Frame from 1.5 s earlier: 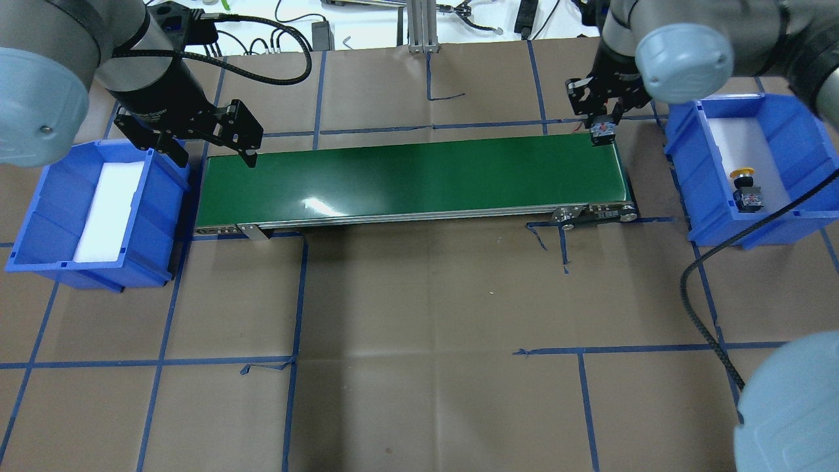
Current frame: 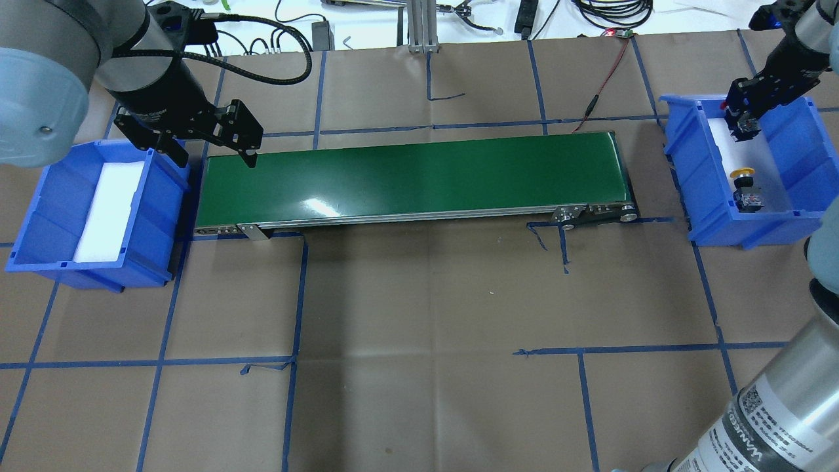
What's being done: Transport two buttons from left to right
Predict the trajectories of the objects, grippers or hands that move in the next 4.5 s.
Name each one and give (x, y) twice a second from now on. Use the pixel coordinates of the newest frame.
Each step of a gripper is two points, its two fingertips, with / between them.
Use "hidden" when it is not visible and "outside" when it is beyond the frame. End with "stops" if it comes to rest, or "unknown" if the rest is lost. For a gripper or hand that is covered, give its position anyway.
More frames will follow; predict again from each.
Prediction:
red-capped push button: (741, 123) (731, 137) stops
robot's right gripper: (733, 118)/(754, 116) (722, 135)/(741, 132) (719, 140)/(738, 138) (715, 132)/(754, 127) (733, 106)/(780, 98) (750, 54)/(809, 40) (665, 50)/(733, 48) (571, 132)/(642, 133) (568, 160)/(639, 160) (568, 169)/(640, 169)

